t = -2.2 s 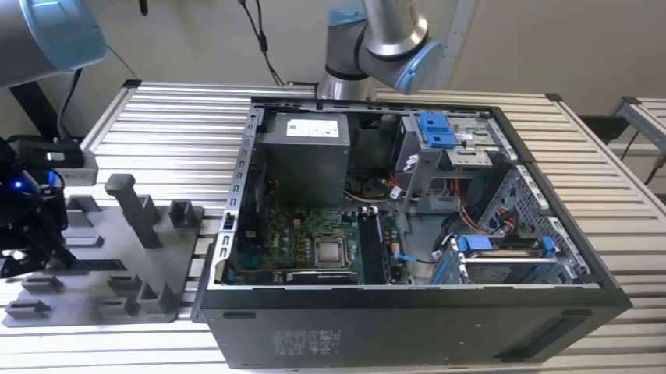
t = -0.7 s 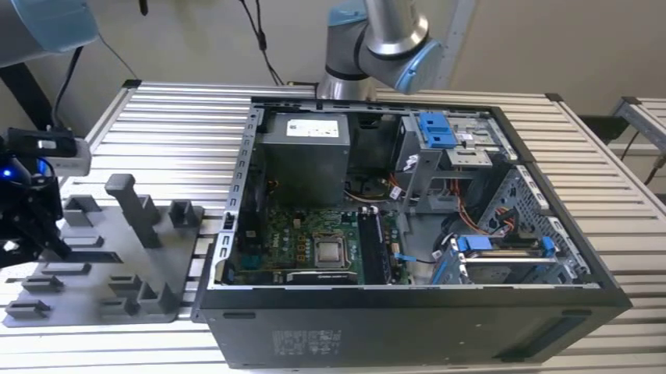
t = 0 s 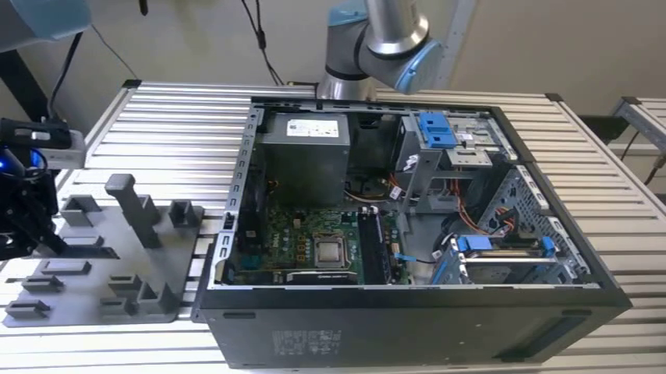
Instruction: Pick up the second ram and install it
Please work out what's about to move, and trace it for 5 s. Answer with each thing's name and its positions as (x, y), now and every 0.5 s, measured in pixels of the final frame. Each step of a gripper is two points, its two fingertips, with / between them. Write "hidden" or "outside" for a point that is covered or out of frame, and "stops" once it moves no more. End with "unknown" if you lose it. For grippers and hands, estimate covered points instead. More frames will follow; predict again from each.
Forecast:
RAM stick: (59, 252) (57, 250) (55, 248) (53, 245) (52, 244) (50, 243) (49, 242) (48, 240) (46, 238) (43, 235) (40, 231)
gripper: (56, 254)/(54, 257) (53, 252)/(52, 255) (51, 250)/(50, 252) (48, 247)/(47, 250) (47, 246)/(46, 248) (47, 245)/(45, 248) (46, 244)/(44, 247) (44, 242)/(42, 245) (41, 240)/(40, 242) (38, 237)/(37, 239) (35, 233)/(34, 236)

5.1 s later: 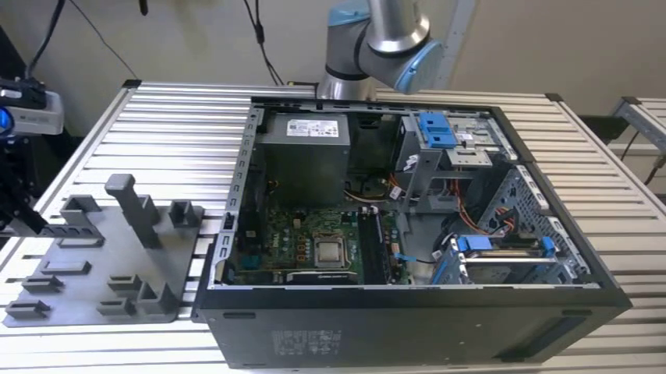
RAM stick: (40, 231) (36, 228) (33, 223) (29, 219) (25, 215) (21, 212) (17, 208) (13, 203) (8, 197) (4, 192) (2, 186)
gripper: (35, 233)/(33, 236) (31, 229)/(29, 232) (27, 225)/(26, 228) (23, 221)/(21, 224) (19, 217)/(17, 220) (16, 214)/(14, 217) (12, 210)/(10, 213) (7, 205)/(5, 208) (2, 199)/outside outside outside

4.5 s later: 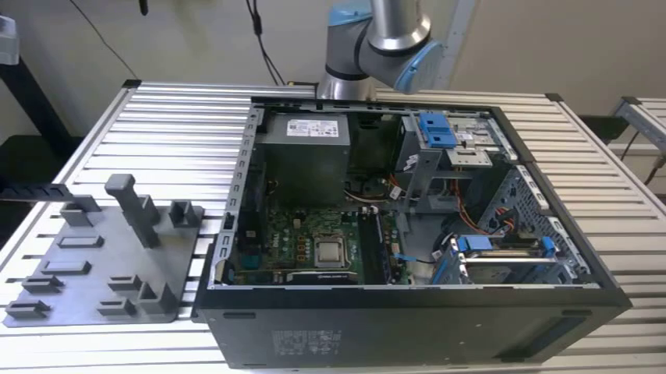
RAM stick: (4, 192) (2, 186) (0, 181) (0, 175) (0, 170) (0, 164) (0, 160) (0, 160) (0, 160) (2, 159) (11, 159)
gripper: outside outside outside outside outside outside outside outside outside outside (2, 161)/outside

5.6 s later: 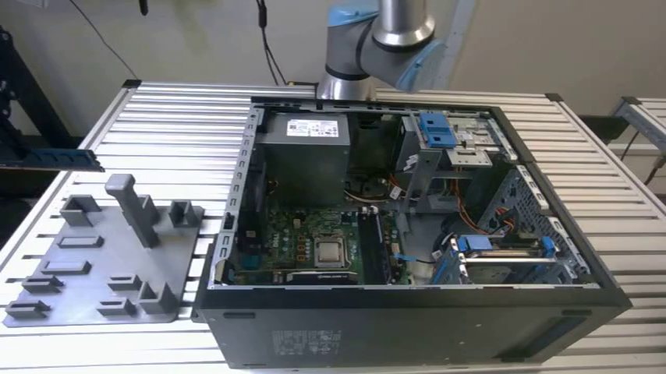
RAM stick: (27, 158) (40, 158) (55, 158) (71, 157) (87, 156) (103, 156) (119, 156) (134, 156) (150, 156) (167, 157) (183, 157)
gripper: (20, 160)/(18, 163) (35, 159)/(33, 162) (51, 159)/(49, 162) (68, 158)/(66, 161) (85, 158)/(83, 161) (99, 158)/(98, 161) (115, 157)/(113, 160) (131, 157)/(130, 160) (148, 157)/(147, 160) (165, 157)/(164, 160) (182, 157)/(181, 160)

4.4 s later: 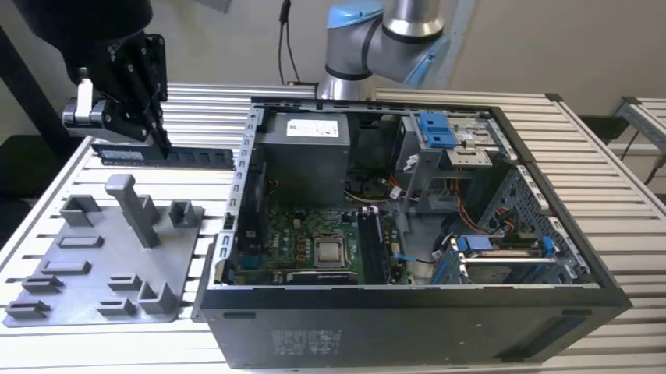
RAM stick: (163, 157) (180, 157) (196, 157) (214, 157) (232, 157) (250, 157) (266, 157) (282, 157) (298, 157) (314, 157) (331, 158)
gripper: (162, 157)/(160, 160) (178, 157)/(177, 160) (196, 157)/(195, 159) (214, 156)/(213, 159) (232, 156)/(231, 159) (249, 156)/(248, 159) (265, 156)/(265, 159) (282, 156)/(281, 158) (297, 156)/(297, 158) (312, 155)/(312, 158) (327, 155)/(327, 158)

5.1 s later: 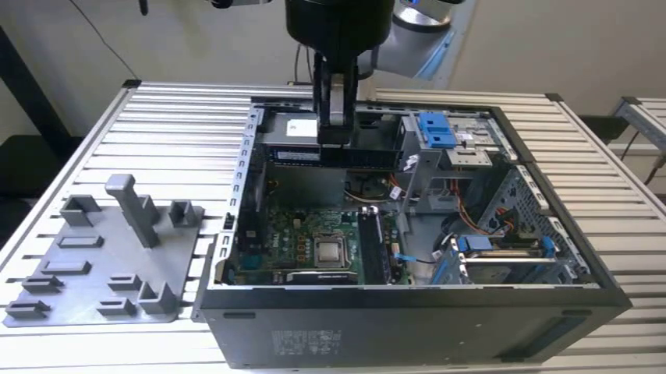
RAM stick: (334, 158) (348, 158) (362, 158) (379, 158) (396, 158) (409, 158) (419, 158) (419, 158) (418, 154) (415, 148) (413, 142)
gripper: (330, 155)/(330, 158) (344, 155)/(344, 158) (360, 155)/(360, 158) (376, 155)/(376, 158) (390, 155)/(391, 157) (404, 155)/(404, 157) (413, 155)/(414, 157) (414, 154)/(414, 157) (412, 150)/(413, 153) (410, 144)/(410, 147) (407, 137)/(407, 140)

